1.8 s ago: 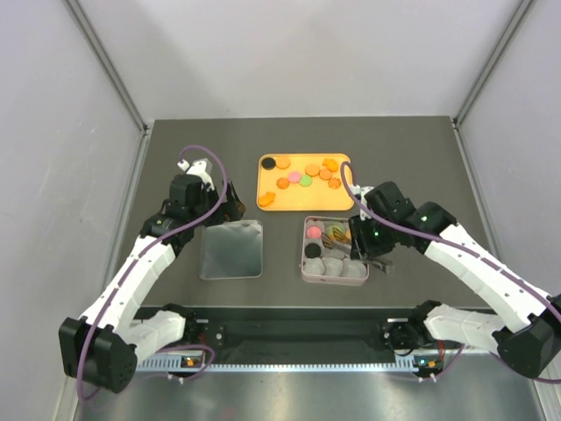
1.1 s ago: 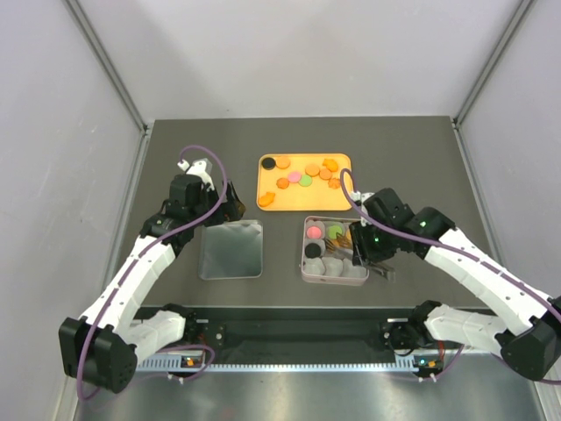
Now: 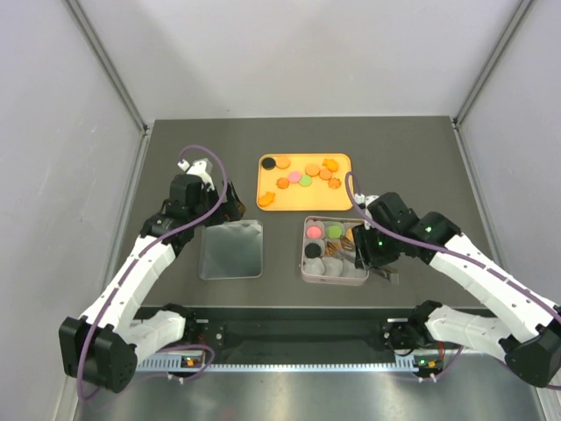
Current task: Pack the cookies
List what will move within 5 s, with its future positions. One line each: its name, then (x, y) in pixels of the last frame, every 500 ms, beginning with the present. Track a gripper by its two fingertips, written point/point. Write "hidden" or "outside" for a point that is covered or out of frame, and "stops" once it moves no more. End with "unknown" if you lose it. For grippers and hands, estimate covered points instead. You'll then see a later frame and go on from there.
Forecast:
metal tongs: (360, 260) (357, 227) (348, 191) (346, 188) (343, 186) (345, 188) (347, 191) (348, 192) (349, 189) (355, 185) (367, 215)
orange flower cookie: (334, 183) (334, 183) (334, 183) (334, 183) (334, 183) (334, 183) (334, 183) (334, 183) (335, 181) (340, 173) (348, 201)
robot's right gripper: (357, 264)/(369, 261) (353, 232)/(366, 228) (343, 196)/(356, 194) (341, 190)/(354, 187) (339, 191)/(352, 189) (341, 193)/(354, 191) (343, 196)/(355, 194) (344, 196)/(355, 195) (346, 193)/(355, 192) (350, 188)/(360, 187) (369, 217)/(380, 216)

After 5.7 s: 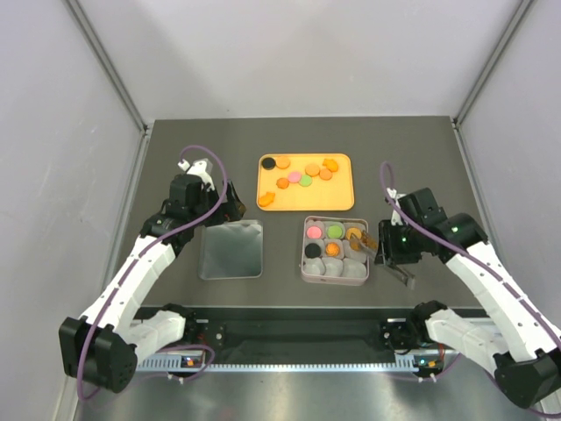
metal tongs: (382, 259) (381, 262) (380, 265) (377, 247) (347, 190) (339, 179) (338, 181) (337, 183) (336, 184) (339, 184) (343, 183)
orange flower cookie: (359, 242) (357, 247) (354, 252) (352, 258) stops
robot's right gripper: (377, 262)/(388, 261) (376, 266)/(386, 265) (374, 267)/(387, 266) (370, 250)/(383, 249) (343, 193)/(355, 192) (336, 181)/(347, 180) (333, 185)/(345, 184) (334, 187)/(346, 186) (333, 188)/(344, 187) (337, 187)/(346, 186) (341, 188)/(350, 187)

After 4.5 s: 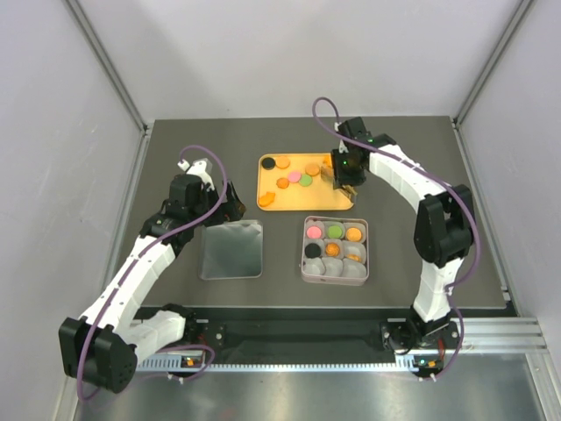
metal tongs: (338, 184) (343, 182) (354, 205) (348, 251) (344, 273) (344, 274) (344, 251) (335, 194) (326, 175) stops
round orange cookie: (327, 173) (330, 171) (333, 189) (322, 238) (315, 262) (312, 267) stops
robot's right gripper: (337, 187)/(345, 187) (341, 187)/(350, 186) (350, 211)/(360, 210) (345, 260)/(354, 256) (343, 278)/(352, 275) (341, 280)/(352, 275) (340, 260)/(353, 255) (330, 196)/(342, 193) (322, 178)/(333, 176) stops

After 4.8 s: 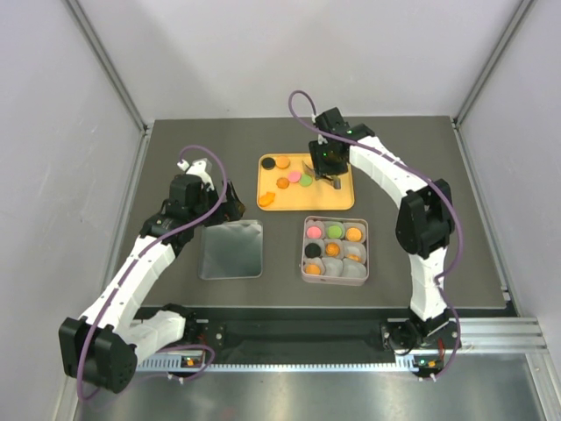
metal tongs: (322, 174) (323, 177) (325, 178) (325, 174) (325, 173) (326, 173) (326, 175) (327, 177) (331, 172) (349, 187) (368, 237)
round orange cookie: (312, 169) (313, 169) (314, 168) (314, 167) (315, 167) (315, 167) (315, 167) (316, 167) (320, 162) (333, 173) (346, 222)
robot's right gripper: (318, 178)/(330, 176) (319, 180)/(331, 178) (320, 180)/(333, 177) (320, 177)/(333, 174) (321, 176)/(334, 173) (321, 176)/(334, 173) (322, 177)/(335, 175) (324, 181)/(333, 179) (328, 172)/(337, 171) (345, 190)/(355, 189) (368, 244)/(377, 242)

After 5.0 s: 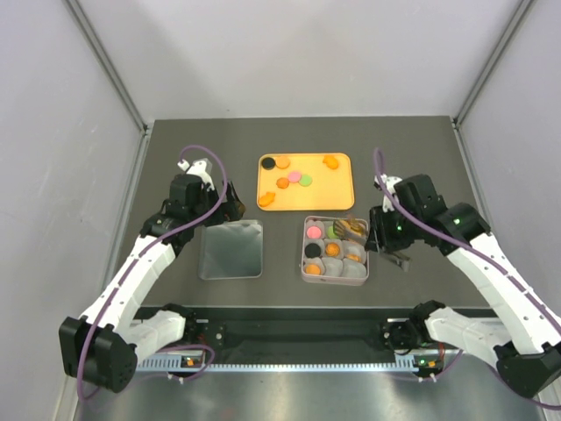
metal tongs: (369, 243) (366, 269) (364, 272) (363, 273) (361, 273) (354, 249) (323, 200) (319, 189) (318, 192) (319, 190) (319, 186)
round orange cookie: (346, 228) (337, 257) (336, 261) (334, 264) (332, 268) stops
robot's right gripper: (368, 247)/(377, 245) (363, 273)/(372, 270) (362, 277)/(372, 274) (359, 278)/(371, 274) (357, 278)/(370, 274) (350, 255)/(364, 251) (318, 201)/(331, 196) (315, 192)/(328, 188) (314, 196)/(327, 192) (314, 190)/(327, 186) (315, 188)/(328, 185)

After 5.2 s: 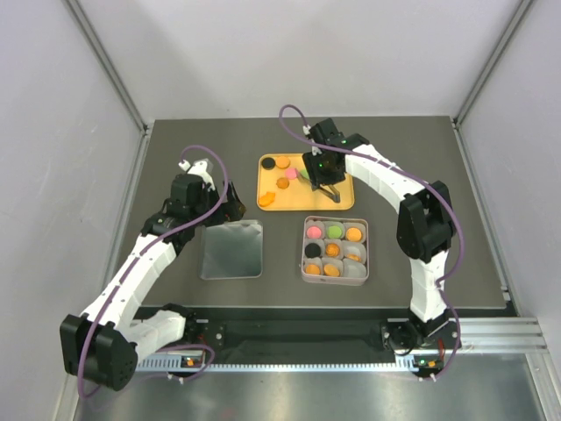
metal tongs: (319, 185) (321, 184) (321, 184) (328, 181) (341, 189) (367, 231) (379, 260) (382, 273) stops
round green cookie: (305, 175) (307, 174) (307, 174) (314, 172) (325, 178) (348, 217) (356, 247) (356, 261) (355, 265) stops
robot's right gripper: (315, 188)/(328, 184) (316, 187)/(328, 184) (317, 187)/(327, 185) (326, 184)/(334, 182) (339, 189)/(348, 188) (369, 234)/(379, 231) (377, 268)/(387, 267) (378, 277)/(388, 276) stops

